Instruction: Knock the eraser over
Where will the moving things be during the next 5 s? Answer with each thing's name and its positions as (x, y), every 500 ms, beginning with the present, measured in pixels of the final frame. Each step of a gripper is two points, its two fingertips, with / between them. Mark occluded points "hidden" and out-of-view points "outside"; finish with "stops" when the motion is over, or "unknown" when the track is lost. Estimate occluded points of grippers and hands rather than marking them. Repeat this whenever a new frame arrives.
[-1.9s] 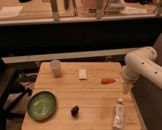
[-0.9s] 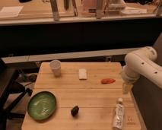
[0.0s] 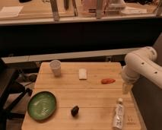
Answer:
robot's right gripper: (125, 93)/(120, 75) (119, 96)/(114, 78) (115, 99)/(108, 81) (112, 102)/(105, 84) (109, 103)/(101, 85) (108, 103)/(99, 86) (106, 103)/(97, 87) (105, 104)/(96, 88) (105, 104)/(95, 88) (104, 104)/(94, 89) (100, 102)/(94, 92)

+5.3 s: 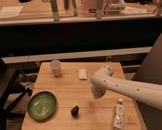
robot's right gripper: (97, 99)/(94, 95) (89, 98)/(88, 97) (84, 99)/(83, 98) (80, 99)/(80, 98) (79, 100)/(79, 99) (79, 100)/(78, 99) (79, 101)/(78, 100) (79, 101)/(78, 100) (78, 102)/(78, 101) (78, 102)/(77, 101) (77, 103)/(77, 102)

